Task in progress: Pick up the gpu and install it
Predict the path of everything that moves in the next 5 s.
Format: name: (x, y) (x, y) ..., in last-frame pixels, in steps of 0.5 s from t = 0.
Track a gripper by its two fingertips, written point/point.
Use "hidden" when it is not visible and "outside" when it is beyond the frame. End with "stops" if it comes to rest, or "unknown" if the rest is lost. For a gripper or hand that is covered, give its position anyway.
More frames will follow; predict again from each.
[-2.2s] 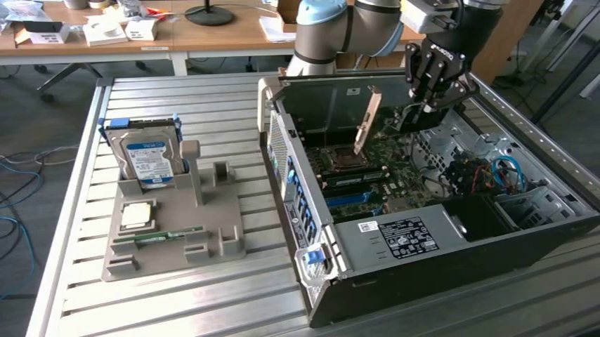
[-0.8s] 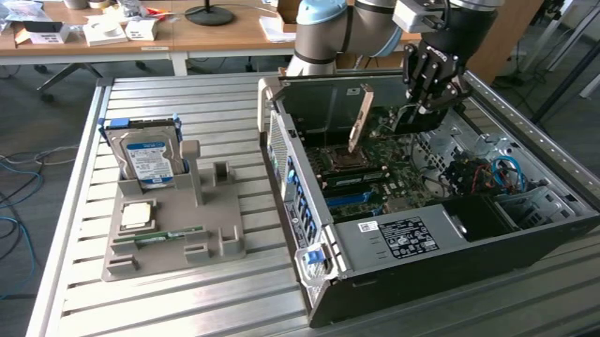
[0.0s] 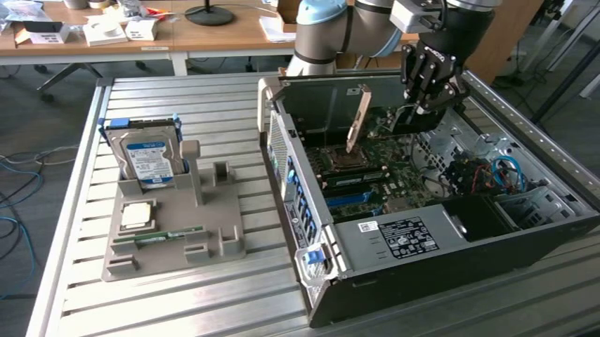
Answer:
graphics card with metal bracket: (393, 121) (389, 121) (385, 121) (382, 122) (380, 125) (379, 128) (378, 130) (377, 132) (376, 135) (374, 139) (373, 143)
gripper: (408, 113)/(413, 120) (404, 114)/(409, 120) (399, 114)/(404, 121) (396, 115)/(401, 122) (393, 119)/(398, 125) (392, 122)/(397, 128) (392, 122)/(397, 129) (391, 125)/(396, 132) (389, 129)/(394, 136) (387, 134)/(392, 140) (386, 138)/(390, 144)

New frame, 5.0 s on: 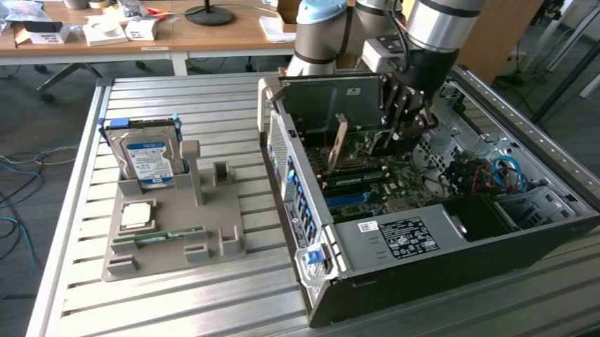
graphics card with metal bracket: (373, 143) (372, 147) (371, 150) (371, 152) (372, 155) (371, 158) (370, 160) (368, 163) (368, 166) stops
gripper: (386, 138)/(390, 144) (384, 141)/(389, 148) (383, 144)/(387, 151) (383, 145)/(388, 152) (385, 148)/(390, 155) (386, 150)/(391, 157) (385, 153)/(389, 160) (383, 157)/(388, 164) (382, 160)/(386, 167) (381, 162)/(386, 168) (378, 162)/(382, 169)

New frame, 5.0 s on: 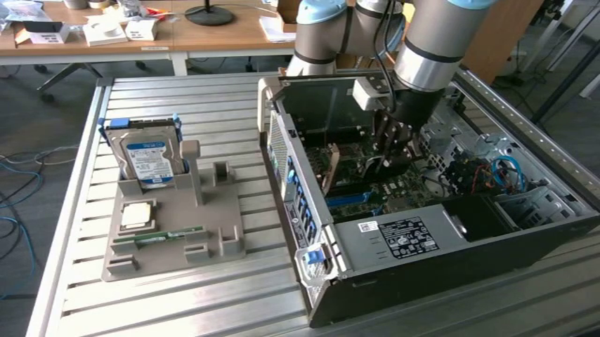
graphics card with metal bracket: (364, 168) (361, 168) (359, 170) (358, 172) (357, 173) (356, 174) (354, 175) (353, 175) (351, 176) stops
gripper: (378, 162)/(382, 169) (376, 163)/(380, 170) (373, 166)/(377, 173) (371, 168)/(375, 175) (370, 169)/(374, 176) (369, 170)/(373, 177) (369, 172)/(373, 179) (366, 172)/(370, 179) (365, 173)/(369, 180) stops

